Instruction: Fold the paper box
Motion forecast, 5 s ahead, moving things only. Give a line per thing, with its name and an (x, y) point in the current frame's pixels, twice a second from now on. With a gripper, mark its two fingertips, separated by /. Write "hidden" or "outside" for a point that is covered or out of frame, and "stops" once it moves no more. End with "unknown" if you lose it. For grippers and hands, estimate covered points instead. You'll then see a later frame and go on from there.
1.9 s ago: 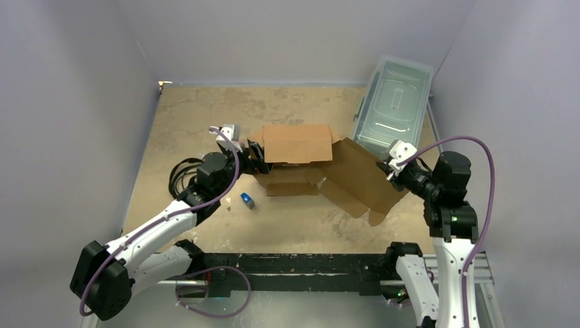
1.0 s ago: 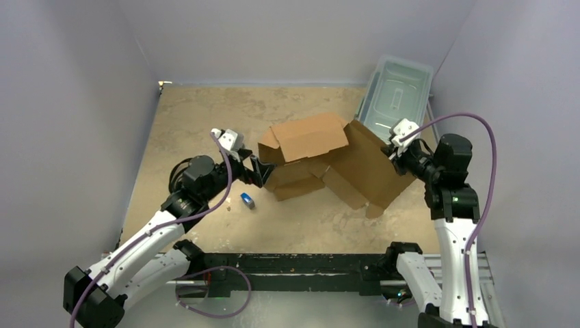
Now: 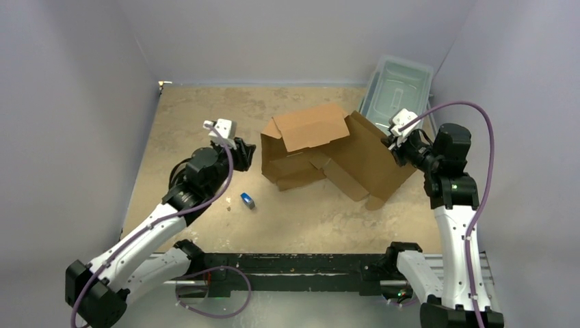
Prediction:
robot's left gripper: (248, 143)/(254, 145) (273, 145)/(273, 145) (262, 144)/(262, 144) (256, 162)/(258, 163) (279, 164)/(280, 165) (282, 152)/(283, 152) (270, 144)/(271, 144) (278, 143)/(279, 143) (272, 143)/(273, 143) stops
robot's right gripper: (382, 139)/(382, 139) (376, 138)/(376, 138) (373, 139)/(373, 139) (374, 139)/(374, 139) (374, 139)/(374, 139) (372, 141)/(372, 141) (371, 139)/(371, 139) (362, 134)/(362, 134) (367, 132)/(367, 132) (361, 128)/(361, 128) (357, 127)/(357, 127)

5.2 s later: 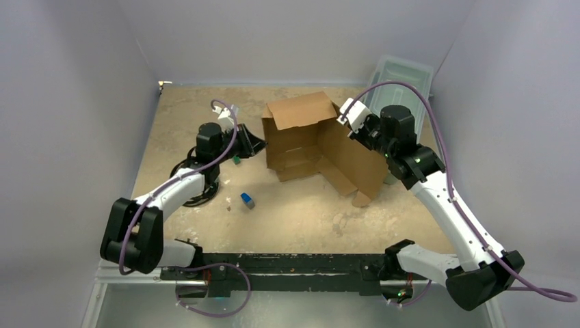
robot's left gripper: (265, 143)/(267, 143) (255, 143)/(259, 144) (229, 105)/(249, 111) (232, 125)/(249, 128) (249, 118)/(258, 122) (263, 118)/(263, 118) (273, 119)/(273, 119) (251, 121)/(258, 123) (246, 127)/(257, 129) (258, 115)/(258, 115) (260, 125)/(260, 125)
robot's right gripper: (360, 125)/(360, 125) (361, 125)/(361, 125) (359, 127)/(359, 127) (358, 128)/(358, 128) (357, 129)/(357, 129) (355, 130)/(355, 130) (353, 136)/(355, 133) (355, 138)/(357, 135) (353, 139)/(355, 137) (352, 139)/(354, 137) (342, 142)/(344, 138)

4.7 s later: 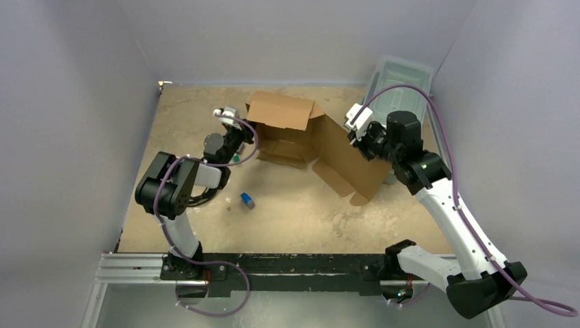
robot's left gripper: (258, 118)/(258, 118) (259, 129)/(259, 129) (259, 130)/(259, 130) (260, 130)/(260, 130) (260, 130)/(260, 130) (261, 131)/(261, 131) (260, 129)/(260, 129) (256, 122)/(256, 122) stops
robot's right gripper: (350, 140)/(353, 137) (339, 144)/(344, 136) (337, 134)/(349, 113) (297, 118)/(305, 92) (288, 127)/(293, 100) (289, 129)/(294, 101) (290, 124)/(295, 95) (290, 115)/(296, 86) (289, 117)/(294, 89) (301, 106)/(311, 76) (335, 126)/(353, 105)

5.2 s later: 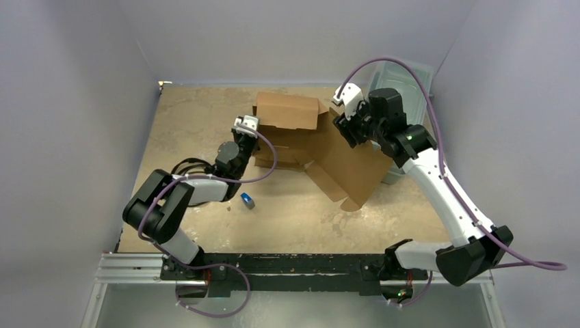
robot's left gripper: (257, 121)/(257, 121) (259, 123)/(259, 123) (259, 122)/(259, 122) (269, 122)/(269, 122) (277, 122)/(277, 122) (278, 121)/(278, 121) (283, 120)/(283, 120) (285, 120)/(285, 120) (286, 121)/(286, 121) (285, 126)/(285, 126) (286, 126)/(286, 126)
robot's right gripper: (342, 131)/(354, 120) (340, 122)/(340, 122) (333, 126)/(334, 125) (339, 125)/(343, 122) (343, 122)/(360, 112) (328, 109)/(343, 82) (310, 119)/(315, 92) (312, 117)/(315, 89) (312, 118)/(315, 89) stops

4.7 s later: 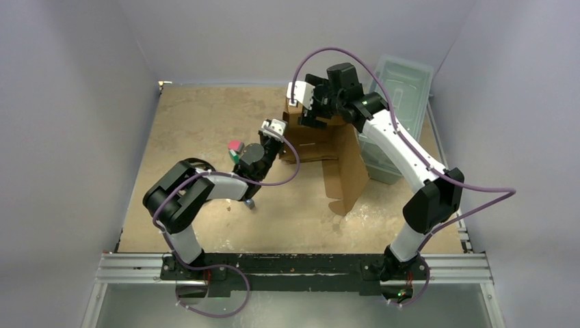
brown cardboard box: (328, 145) (326, 146) (325, 148) (324, 148) (324, 148) (328, 153) (332, 155) (335, 154) (334, 150) (330, 138) (314, 143)
robot's left gripper: (285, 126)/(285, 126) (287, 127)/(287, 127) (288, 128)/(288, 128) (285, 130)/(285, 130) (285, 132)/(285, 132) (280, 134)/(280, 134) (274, 139)/(274, 139) (272, 142)/(272, 142) (271, 146)/(271, 146) (271, 147)/(271, 147) (268, 157)/(268, 157)
robot's right gripper: (308, 118)/(314, 92) (309, 122)/(314, 94) (304, 120)/(310, 92) (302, 116)/(310, 89) (307, 116)/(314, 88) (309, 105)/(323, 77) (346, 130)/(371, 110) (367, 141)/(386, 130) (369, 127)/(369, 127) (350, 108)/(350, 108) (322, 105)/(324, 103)

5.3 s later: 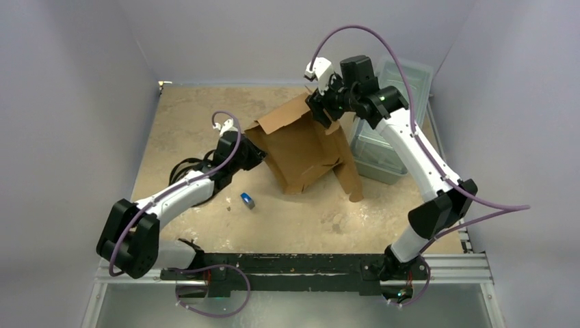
brown cardboard box: (306, 147) (316, 152) (309, 150) (304, 148) (305, 146) (309, 142) (306, 144) (303, 146) (294, 151) (294, 152) (293, 140)
robot's left gripper: (266, 154)/(266, 154) (272, 151)/(272, 151) (270, 157)/(270, 157) (268, 163)/(268, 163) (268, 166)/(268, 166) (270, 168)/(274, 166) (255, 166)/(267, 160) (228, 159)/(238, 156) (212, 144)/(225, 140) (218, 141)/(231, 140) (231, 140)/(238, 140)
robot's right gripper: (314, 116)/(327, 101) (317, 118)/(336, 96) (311, 103)/(329, 81) (320, 113)/(339, 95) (331, 121)/(335, 117) (336, 115)/(336, 115) (336, 115)/(336, 115) (334, 111)/(334, 111) (321, 111)/(321, 111) (319, 111)/(319, 111) (316, 112)/(316, 112)

